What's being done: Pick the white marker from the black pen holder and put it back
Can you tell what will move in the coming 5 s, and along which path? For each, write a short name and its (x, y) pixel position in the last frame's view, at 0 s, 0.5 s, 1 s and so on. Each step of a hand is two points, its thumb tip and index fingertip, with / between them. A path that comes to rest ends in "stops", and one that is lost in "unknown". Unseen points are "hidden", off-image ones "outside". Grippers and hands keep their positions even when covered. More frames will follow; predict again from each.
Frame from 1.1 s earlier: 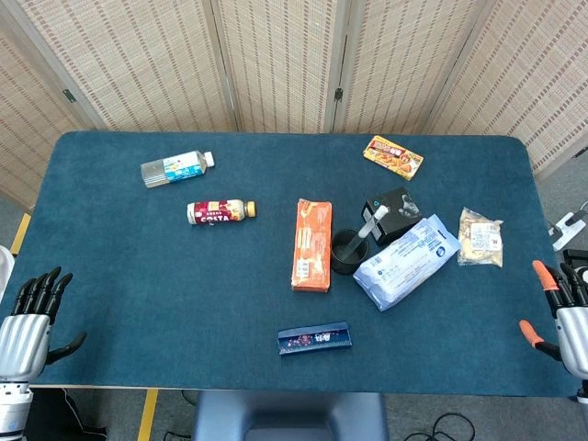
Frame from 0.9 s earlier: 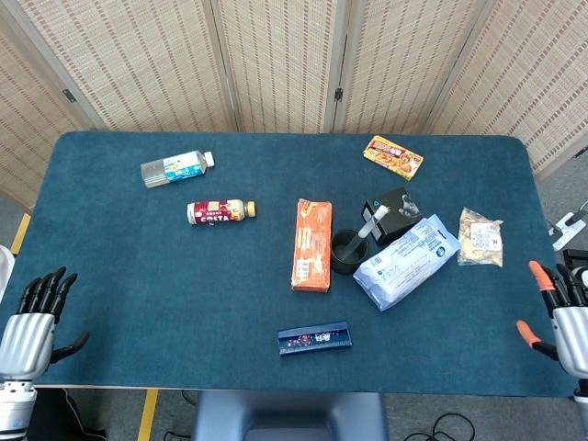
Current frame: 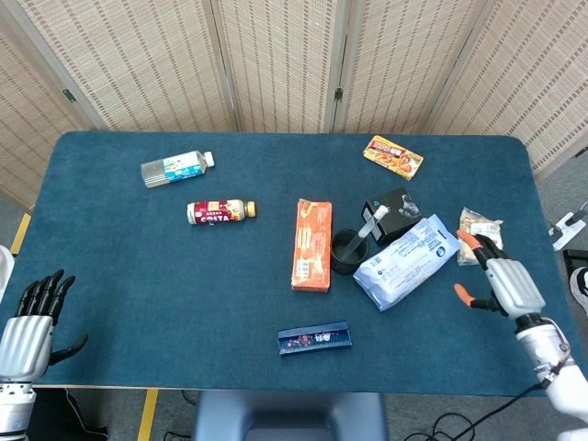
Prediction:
white marker: (363, 232) (363, 232) (363, 232) (347, 242) (341, 255) stops
left robot hand: (86, 335)/(74, 277) (86, 335)/(73, 277) (85, 333)/(73, 275) (85, 333)/(71, 275) (82, 334)/(68, 276) (80, 335)/(66, 277) (79, 335)/(65, 277) stops
right robot hand: (457, 286)/(458, 232) (402, 249)/(407, 195) (373, 231)/(379, 185) (345, 250)/(343, 200) (334, 265)/(326, 212) (353, 269)/(338, 222) (359, 274)/(341, 241) (349, 275)/(335, 252) (343, 272)/(333, 255) (340, 270)/(334, 258) (340, 265)/(337, 253)

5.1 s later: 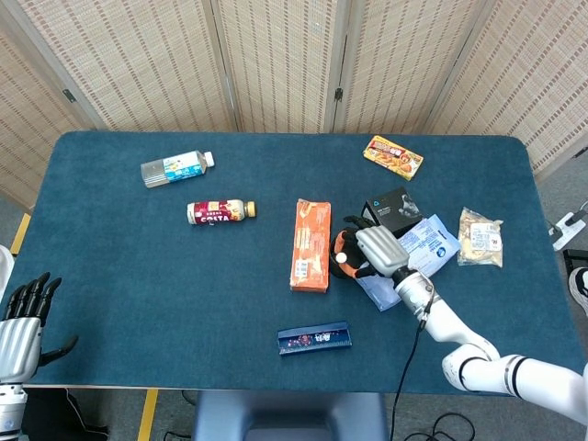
white marker: (344, 256) (371, 244) (400, 244) (412, 248) (416, 247) (417, 246) (414, 244) (379, 243) (358, 242) (360, 242) (367, 241)
left robot hand: (77, 336)/(61, 278) (84, 335)/(70, 277) (87, 335)/(74, 277) stops
right robot hand: (340, 264)/(337, 252) (375, 250)/(371, 236) (403, 250)/(400, 235) (414, 256)/(412, 240) (419, 254)/(418, 239) (420, 252)/(419, 237) (417, 251)/(416, 236) (382, 248)/(380, 234) (358, 250)/(355, 236) (373, 251)/(371, 221) (398, 250)/(397, 198)

